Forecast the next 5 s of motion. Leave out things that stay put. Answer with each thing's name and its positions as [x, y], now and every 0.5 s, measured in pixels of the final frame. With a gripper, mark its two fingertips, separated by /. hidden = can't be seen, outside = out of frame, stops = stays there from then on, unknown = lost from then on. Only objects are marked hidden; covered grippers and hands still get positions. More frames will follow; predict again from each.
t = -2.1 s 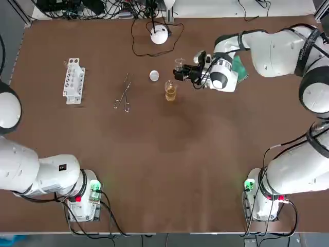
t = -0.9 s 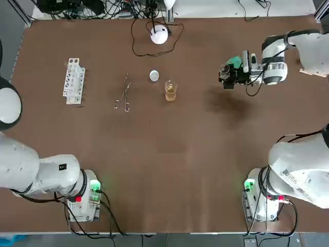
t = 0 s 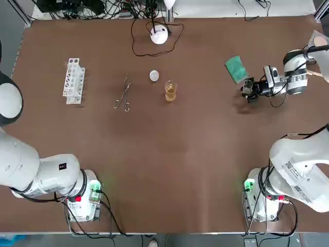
empty clear glass beaker: [247, 87] [247, 91] [245, 95] [245, 97] stops
right gripper: [242, 88]/[243, 95] [242, 91]/[243, 98] [240, 93]/[241, 101] [240, 95]/[241, 103] [239, 95]/[240, 104] [238, 95]/[240, 105] [237, 95]/[239, 106] [237, 93]/[240, 106] [239, 91]/[242, 107] [239, 91]/[242, 107] [240, 93]/[244, 109]

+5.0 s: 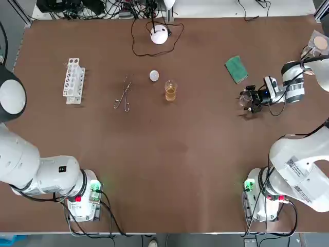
right gripper: [240, 93]/[244, 109] [242, 95]/[246, 111] [243, 94]/[248, 109] [244, 89]/[249, 104] [246, 82]/[252, 95] [245, 63]/[251, 73] [249, 43]/[253, 49] [255, 31]/[258, 35] [258, 29]/[264, 31] [250, 26]/[262, 28] [247, 21]/[262, 24]

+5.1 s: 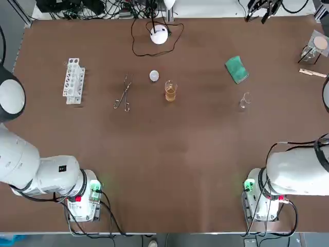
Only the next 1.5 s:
right gripper: [246, 21]/[263, 23] [265, 14]/[282, 16] [277, 8]/[296, 9] [283, 7]/[304, 8]

